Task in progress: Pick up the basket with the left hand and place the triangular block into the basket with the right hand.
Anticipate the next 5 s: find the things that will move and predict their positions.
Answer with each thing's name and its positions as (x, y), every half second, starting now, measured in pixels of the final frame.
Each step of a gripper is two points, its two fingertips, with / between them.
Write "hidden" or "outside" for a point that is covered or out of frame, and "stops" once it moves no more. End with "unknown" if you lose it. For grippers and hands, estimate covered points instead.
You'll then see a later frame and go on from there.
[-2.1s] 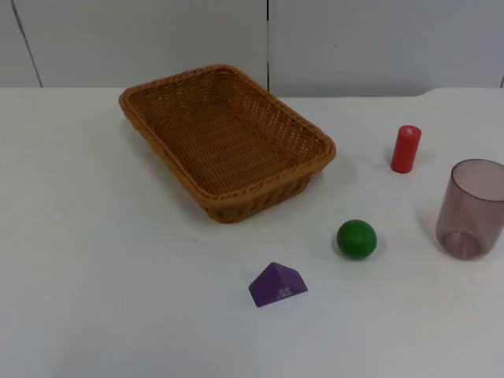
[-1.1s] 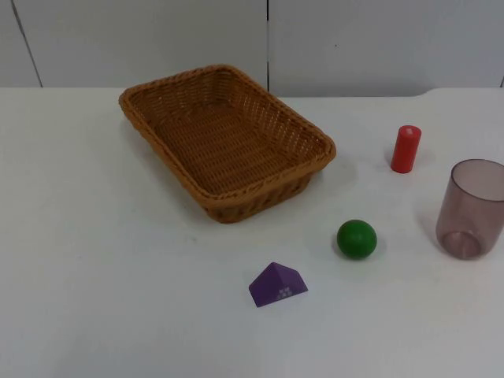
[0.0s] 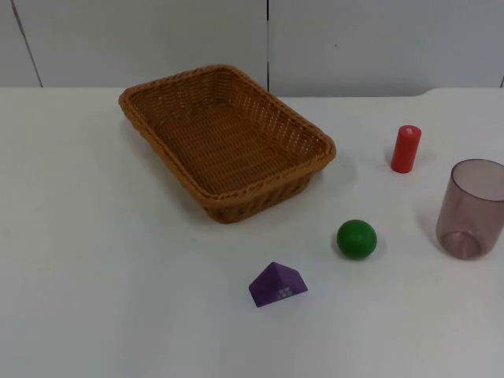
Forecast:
brown wicker basket: (227, 142) (227, 142) (227, 142) (227, 142) (227, 142) (227, 142) (229, 131) (233, 114) (135, 112) (99, 107) (83, 98)
robot's left gripper: outside outside (93, 65)/(168, 39) (149, 117)/(207, 83) (153, 173)/(204, 137) (164, 169)/(213, 136) (188, 173)/(194, 169) (163, 125)/(171, 121) (13, 151)/(23, 145) outside/(8, 131) outside/(4, 122)
robot's right gripper: outside outside outside outside outside outside outside outside outside outside (361, 216)/(373, 150)

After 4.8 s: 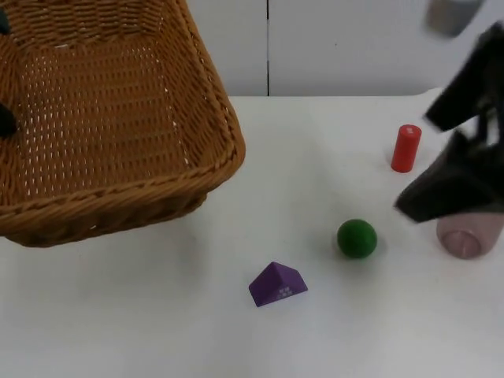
brown wicker basket: (102, 102) (55, 91) (41, 98) (39, 99) (39, 99) (47, 102) (90, 117) (128, 125) (160, 123) (167, 124) (167, 125)
purple triangular block: (277, 284) (277, 284) (277, 284) (277, 284) (278, 282) (280, 272) hidden hidden (197, 36) (192, 70) (187, 103)
robot's left gripper: outside/(5, 123) outside outside outside outside outside outside (56, 163)/(65, 157) (78, 140)/(87, 134) stops
robot's right gripper: (420, 199)/(437, 134) (324, 247)/(326, 184) (311, 309)/(301, 252) (285, 322)/(273, 265) (284, 319)/(277, 284) (283, 251)/(287, 231) (332, 29)/(349, 10) outside (174, 15)/outside (171, 88)/(204, 62) outside

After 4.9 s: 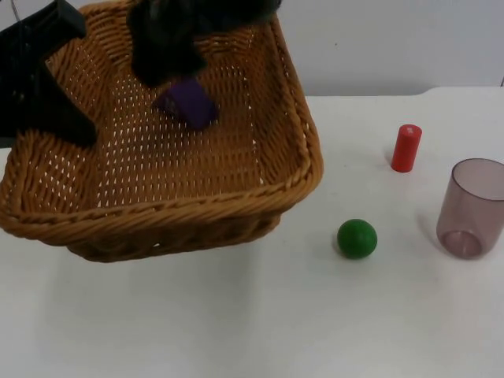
brown wicker basket: (167, 125) (165, 123) (163, 122) (173, 129) (184, 144) (190, 183) (195, 199) (196, 203) stops
purple triangular block: (187, 103) (186, 102) (184, 100) (193, 112) (202, 132) (205, 172) (209, 186) (213, 192) (215, 195) stops
robot's left gripper: (79, 142)/(88, 136) (78, 142)/(87, 135) (77, 139)/(86, 133) (84, 146)/(93, 140) (114, 158)/(121, 154) (132, 193)/(139, 190) (130, 204)/(137, 201) (128, 214)/(158, 199) (104, 223)/(163, 197) outside/(66, 118) outside
robot's right gripper: (157, 53)/(219, 5) outside outside outside outside outside outside outside outside outside outside

